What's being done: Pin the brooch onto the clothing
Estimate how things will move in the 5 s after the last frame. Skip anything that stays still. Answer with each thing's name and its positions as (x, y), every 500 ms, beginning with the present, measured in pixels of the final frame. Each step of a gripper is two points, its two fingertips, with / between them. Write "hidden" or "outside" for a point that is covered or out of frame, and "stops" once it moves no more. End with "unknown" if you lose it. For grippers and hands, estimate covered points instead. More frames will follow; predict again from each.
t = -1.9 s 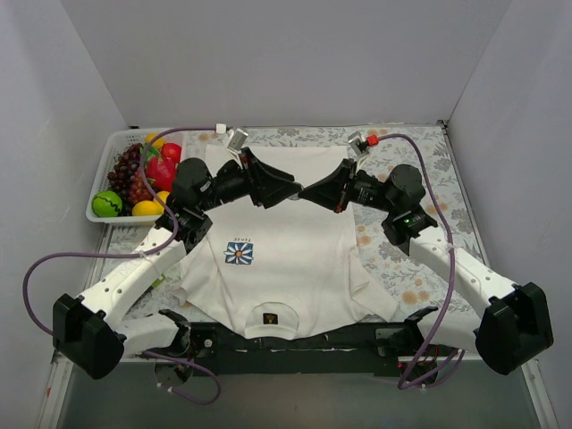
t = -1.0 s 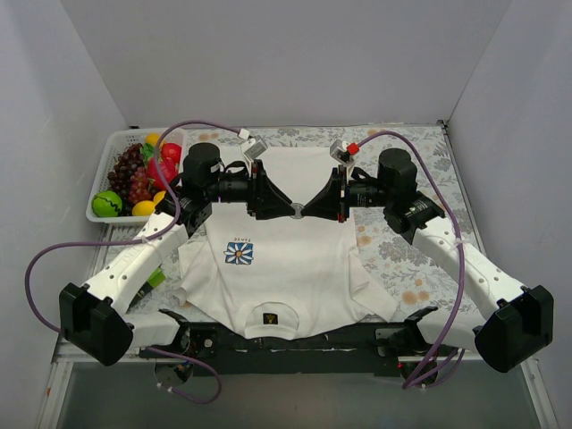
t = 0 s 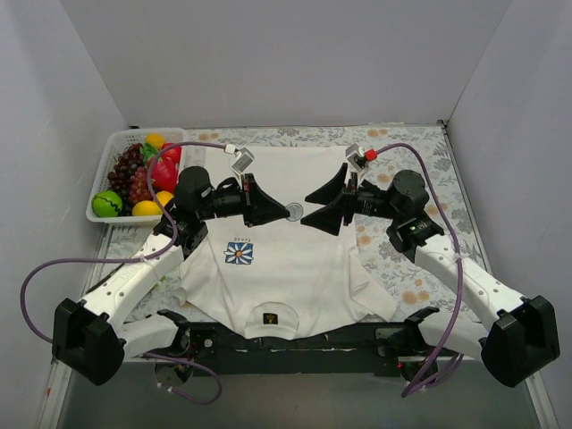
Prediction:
round brooch: (294, 212) (291, 203) (291, 203) (289, 198) (283, 186) (281, 186) (282, 183) (284, 181) (290, 189) stops
robot's left gripper: (290, 212)/(290, 212) (288, 204)/(288, 204) (288, 203)/(288, 204) (287, 199)/(287, 200) (281, 188)/(282, 189) (279, 188)/(280, 189) (281, 185)/(282, 186) (284, 183)/(284, 183) (289, 196)/(289, 197) (289, 193)/(289, 194) (285, 181)/(286, 182)
robot's right gripper: (301, 218)/(305, 198) (296, 203)/(297, 192) (292, 202)/(292, 197) (290, 196)/(290, 196) (283, 185)/(283, 185) (281, 186)/(281, 186) (284, 183)/(284, 183) (285, 180)/(285, 180) (291, 197)/(306, 177) (297, 205)/(313, 182) (305, 207)/(323, 184)

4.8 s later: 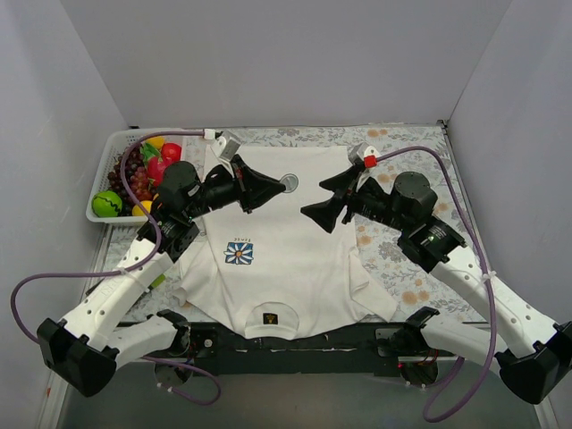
round brooch: (289, 183) (298, 197) hidden hidden hidden hidden hidden (303, 264) (303, 265) (314, 267) (332, 270)
robot's left gripper: (285, 184)/(286, 185) (296, 199)/(298, 200) (301, 230)/(303, 231) (294, 255)/(295, 256) (290, 258)/(291, 259) (299, 260)/(300, 261) (301, 264)/(303, 265) (300, 265)/(301, 265) (303, 267)/(304, 268) (313, 270)/(314, 271) (329, 270)/(330, 271)
robot's right gripper: (301, 207)/(318, 184) (312, 205)/(334, 187) (334, 212)/(357, 208) (340, 239)/(362, 240) (340, 244)/(362, 245) (342, 246)/(363, 247) (349, 246)/(370, 250) (356, 245)/(375, 251) stops

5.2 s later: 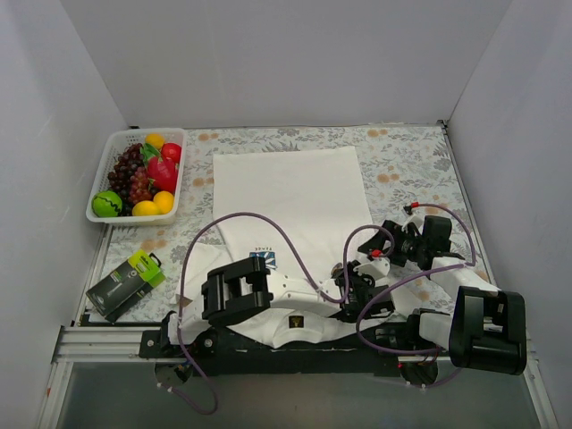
round brooch: (339, 271) hidden hidden hidden (348, 253) (349, 251) (351, 248) (352, 244) (346, 244) (342, 251) (338, 250)
robot's left gripper: (336, 271)/(338, 272) (338, 264)/(339, 265) (336, 260)/(337, 261) (341, 258)/(342, 258) (344, 256)/(346, 257) (345, 256)/(347, 257) (348, 254)/(349, 254) (351, 249)/(352, 249) (344, 249)/(346, 249) (345, 252)/(346, 253) (339, 254)/(340, 255)
robot's right gripper: (359, 248)/(375, 254) (359, 248)/(375, 254) (360, 246)/(377, 251) (362, 247)/(374, 249) (359, 253)/(364, 254) (349, 257)/(352, 257) (347, 260)/(349, 260) (346, 260)/(347, 260) (347, 244)/(364, 240) (341, 240)/(358, 228) (337, 246)/(350, 227)

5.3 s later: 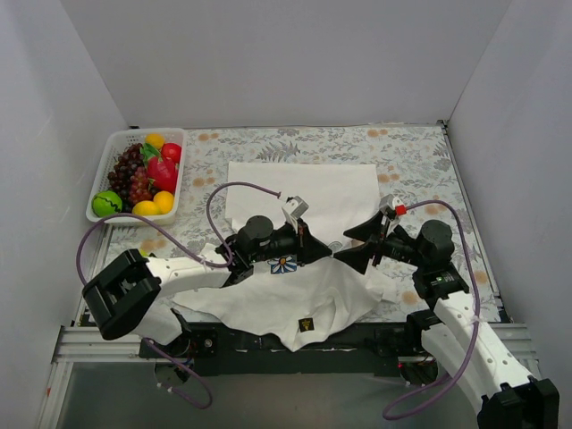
robot's right gripper: (334, 253)/(343, 233) (332, 250)/(334, 242) (332, 254)/(335, 244) (331, 261)/(335, 243) (332, 258)/(333, 247) (333, 262)/(334, 245) (332, 257)/(333, 249) (332, 255)/(333, 252) (332, 254)/(332, 252) (332, 246)/(333, 244) (332, 241)/(333, 239)

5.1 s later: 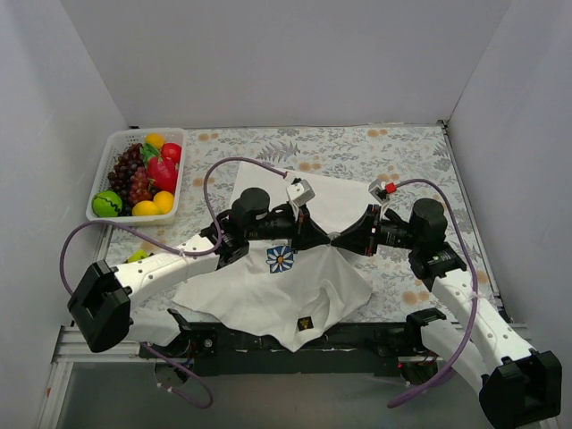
round brooch: (333, 238) (330, 238) (330, 238) (327, 239) (324, 265) (320, 291) stops
robot's left gripper: (331, 240)/(331, 241) (326, 240)/(326, 241) (325, 239)/(325, 240) (323, 240)/(323, 241) (327, 253)/(333, 264) (321, 229)/(340, 250) (298, 197)/(323, 203) (245, 169)/(268, 156) (229, 178)/(252, 164) (235, 178)/(250, 169) (249, 177)/(251, 176)
robot's right gripper: (332, 239)/(332, 238) (329, 239)/(330, 237) (330, 239)/(330, 237) (334, 240)/(341, 220) (336, 224)/(348, 208) (336, 213)/(352, 204) (339, 209)/(360, 207) (358, 207)/(382, 212) (374, 217)/(395, 227) (372, 214)/(390, 222) (368, 213)/(370, 214)

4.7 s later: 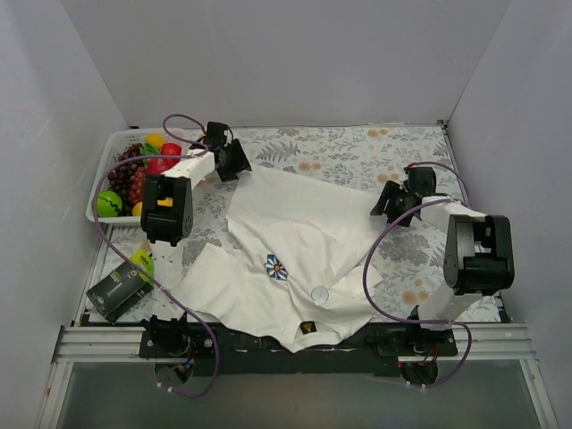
round brooch: (320, 294) (320, 294) (327, 263) (336, 228) (347, 202) (351, 235) (355, 233) (359, 196) (364, 264) (352, 280) (348, 284)
white T-shirt with daisy print: (290, 260) (290, 260) (295, 220) (302, 174) (309, 142) (307, 179) (307, 182) (313, 140) (311, 194) (304, 232) (300, 248)
robot's left gripper: (238, 178)/(251, 171) (251, 178)/(252, 177) (253, 163)/(254, 162) (226, 76)/(227, 76) (185, 69)/(186, 70) (182, 76)/(183, 77) (213, 78)/(214, 78) (184, 68)/(185, 68) (168, 86)/(170, 86) (211, 115)/(213, 115) (226, 140)/(227, 139)
robot's right gripper: (371, 213)/(387, 220) (365, 214)/(365, 214) (370, 176)/(370, 176) (394, 106)/(394, 106) (429, 100)/(429, 100) (430, 103)/(430, 103) (402, 93)/(402, 93) (433, 87)/(433, 87) (451, 110)/(451, 110) (399, 137)/(399, 137) (373, 151)/(373, 151)

